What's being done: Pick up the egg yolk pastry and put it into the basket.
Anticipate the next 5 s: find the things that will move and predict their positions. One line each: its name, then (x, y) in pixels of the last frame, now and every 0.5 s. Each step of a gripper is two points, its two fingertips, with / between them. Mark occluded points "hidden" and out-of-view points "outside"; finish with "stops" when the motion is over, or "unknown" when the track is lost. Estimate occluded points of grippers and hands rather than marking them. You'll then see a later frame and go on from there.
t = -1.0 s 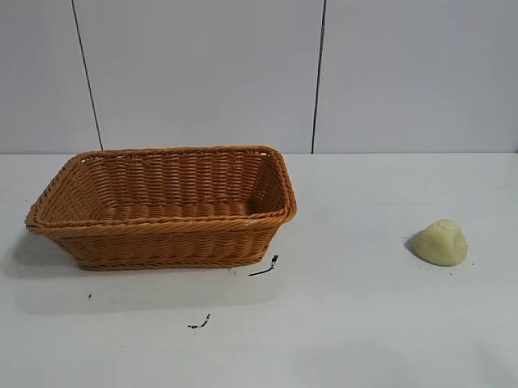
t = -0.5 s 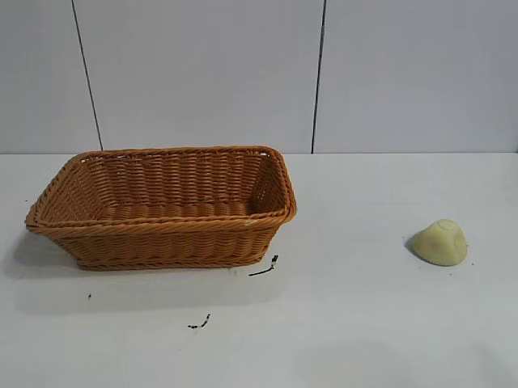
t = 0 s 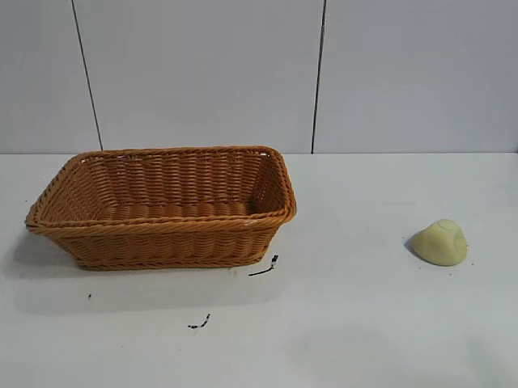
pale yellow egg yolk pastry: (440, 243) (440, 243) (440, 243) (440, 243) (440, 243) (440, 243) (441, 211) (429, 131) (341, 79) (232, 112) (192, 192)
black robot gripper: outside outside (461, 169)/(516, 166) (438, 213)/(511, 208) (419, 241)/(493, 237) (420, 247)/(470, 243) (428, 216)/(464, 206) (418, 137)/(455, 122) (331, 85)/(366, 66) (224, 119)/(254, 99) (184, 201)/(211, 181)

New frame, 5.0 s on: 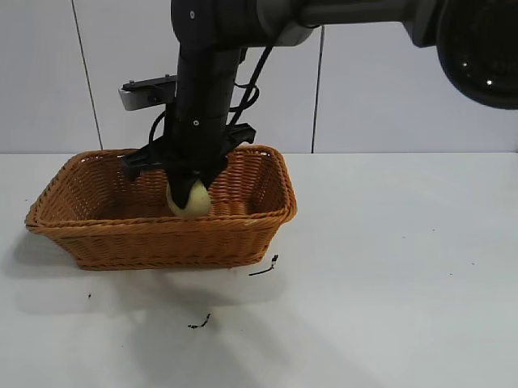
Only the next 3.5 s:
pale yellow egg yolk pastry: (189, 198) (185, 216) stops
black robot gripper: (180, 208)/(207, 188) (149, 186)/(216, 163) (242, 118)/(305, 108) (376, 100)/(442, 100) (418, 84)/(495, 82) (488, 95)/(516, 92) outside outside

